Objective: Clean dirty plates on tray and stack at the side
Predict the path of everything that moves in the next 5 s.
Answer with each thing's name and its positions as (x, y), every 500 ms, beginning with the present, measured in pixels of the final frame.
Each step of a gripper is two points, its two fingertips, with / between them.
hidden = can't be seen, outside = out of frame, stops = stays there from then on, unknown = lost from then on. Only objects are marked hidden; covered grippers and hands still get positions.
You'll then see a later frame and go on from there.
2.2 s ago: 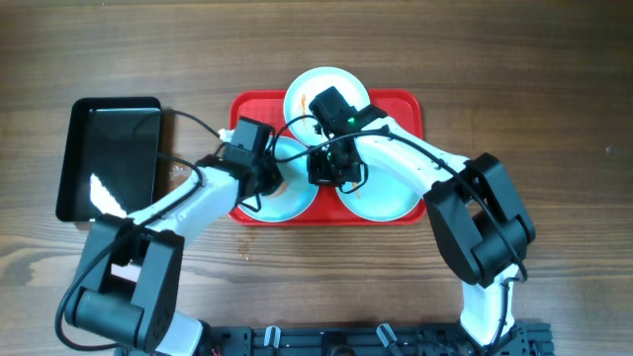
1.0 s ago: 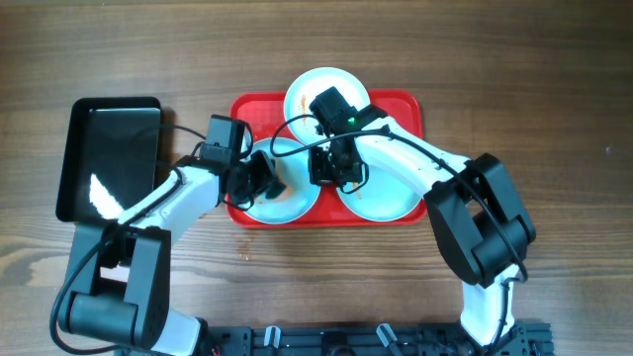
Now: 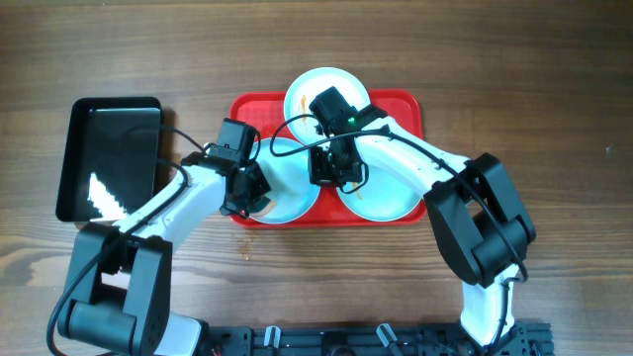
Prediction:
green and orange sponge: (260, 203) (285, 202) (275, 183) (273, 177) (288, 179) (275, 185) (256, 203) (279, 205) (265, 205) (250, 196) (254, 193)
robot's left gripper: (258, 194)/(258, 194) (290, 193)/(290, 193) (270, 168)/(270, 168) (273, 162)/(273, 162) (285, 167)/(286, 166) (272, 176)/(272, 176) (258, 195)/(258, 195) (284, 194)/(284, 193) (254, 200)/(254, 200) (235, 192)/(235, 192) (252, 175)/(252, 175)

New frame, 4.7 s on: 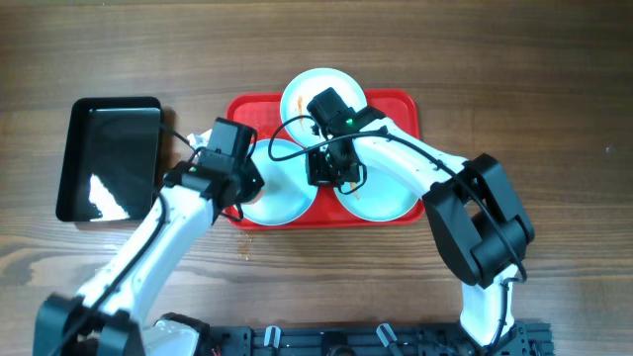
light blue plate: (275, 182) (288, 165) (301, 157) (314, 156) (319, 145) (316, 130) (303, 118) (294, 111) (293, 112) (293, 121) (313, 139)
green and orange sponge: (249, 191) (258, 194) (259, 199) (255, 203) (250, 208) (249, 203) (250, 198) stops
robot's left gripper: (243, 179)/(243, 179) (258, 178)/(258, 178) (257, 195)/(257, 195) (253, 194)/(253, 194) (249, 200)/(249, 200) (239, 193)/(239, 193) (251, 189)/(251, 189) stops
robot's right gripper: (316, 184)/(317, 184) (328, 164)/(328, 164) (354, 143)/(354, 143) (357, 143)/(357, 143) (362, 132)/(362, 132) (368, 122)/(369, 122) (346, 117)/(346, 117) (337, 117)/(337, 117) (336, 118)/(336, 118) (333, 142)/(334, 142) (360, 149)/(360, 149)

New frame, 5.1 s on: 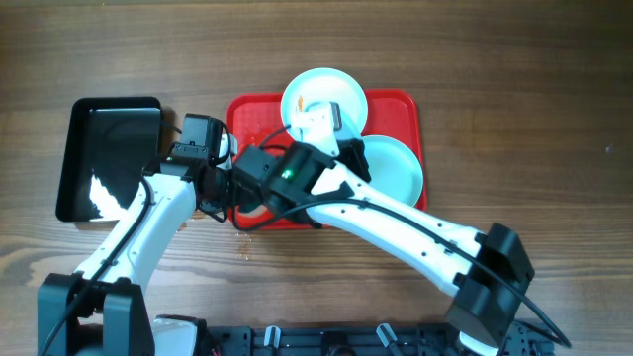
light blue plate: (322, 143) (331, 141) (493, 67) (486, 96) (480, 125) (479, 131) stops
light blue plate: (323, 110) (323, 110) (323, 110) (323, 110) (323, 110) (323, 110) (323, 110) (323, 110) (323, 111) (312, 117) (288, 146)
green and orange sponge: (250, 198) (250, 198) (251, 200) (251, 199) (251, 199) (252, 196) (252, 200) (253, 199) (253, 198) (253, 196) (251, 182)
robot's left gripper: (252, 190)/(252, 190) (252, 192)/(252, 192) (252, 192)/(252, 192) (252, 191)/(252, 191) (252, 189)/(252, 189) (252, 186)/(253, 186) (253, 192)/(253, 192) (253, 192)/(254, 192) (254, 190)/(254, 190) (254, 190)/(254, 190) (248, 169)/(248, 169)
robot's right gripper: (358, 140)/(359, 140) (364, 147)/(365, 147) (544, 102)/(544, 102) (526, 156)/(527, 156) (507, 146)/(527, 176) (383, 98)/(415, 105) (356, 107)/(389, 108) (357, 113)/(374, 113) (362, 111)/(365, 112) (353, 116)/(353, 116) (330, 142)/(330, 142)

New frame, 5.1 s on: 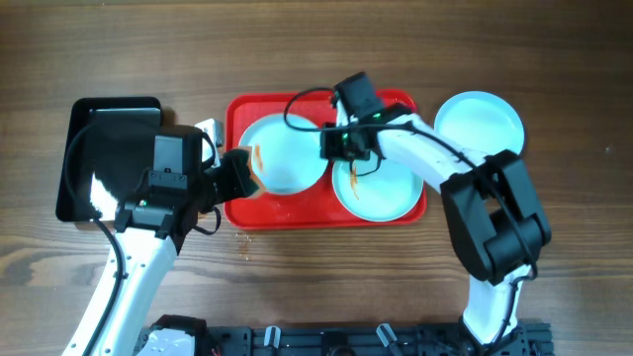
light blue plate: (283, 153) (273, 182) stops
green and orange sponge: (250, 178) (248, 195) (253, 189) (252, 191) (250, 192) (250, 192) (260, 183) (270, 174) (275, 184) (280, 193) (274, 197)
robot's left gripper: (246, 170)/(246, 170) (248, 187)/(248, 187) (255, 180)/(255, 180) (270, 182)/(270, 182) (249, 186)/(249, 186) (250, 174)/(251, 174) (276, 162)/(276, 162) (265, 168)/(265, 168) (253, 187)/(253, 187) (287, 192)/(288, 192) (266, 194)/(266, 194)
robot's right gripper: (324, 152)/(325, 152) (314, 185)/(315, 185) stops

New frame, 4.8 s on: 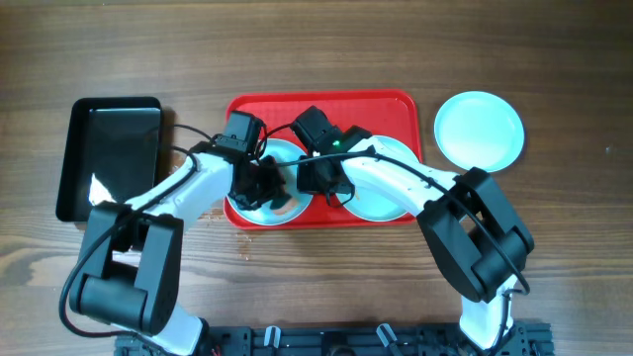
green and orange sponge: (283, 199) (261, 195) (251, 185) (267, 206) (266, 210) (259, 201) (256, 186) (263, 189) (272, 195) (264, 179) (257, 198)
robot's left gripper: (281, 192)/(281, 192) (256, 187)/(256, 187) (245, 175)/(245, 175) (268, 202)/(268, 202) (268, 208)/(268, 208) (256, 202)/(256, 202) (252, 172)/(252, 172) (271, 193)/(271, 193) (274, 180)/(274, 180) (255, 172)/(255, 172) (246, 193)/(247, 193)

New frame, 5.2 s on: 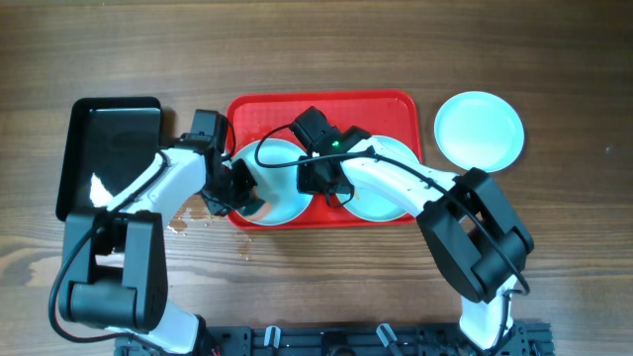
light blue plate: (271, 182) (271, 182) (271, 182) (271, 182) (274, 177) (284, 155) (301, 113) (313, 81) (331, 65) (332, 73) (341, 106)
green and orange sponge: (254, 206) (284, 214) (264, 217) (253, 197) stops
robot's left gripper: (256, 202)/(256, 201) (289, 211)/(289, 211) (261, 216)/(261, 216) (245, 190)/(246, 190) (254, 172)/(254, 172) (252, 193)/(252, 193) (252, 191)/(252, 191) (253, 184)/(253, 184) stops
robot's right gripper: (313, 187)/(313, 187) (313, 187)/(313, 187) (313, 187)/(313, 187) (313, 187)/(313, 187) (312, 181)/(312, 181) (325, 140)/(325, 140) (348, 82)/(348, 82) (348, 66)/(348, 66) (361, 52)/(361, 52) (356, 59)/(356, 59) (381, 98)/(381, 98)

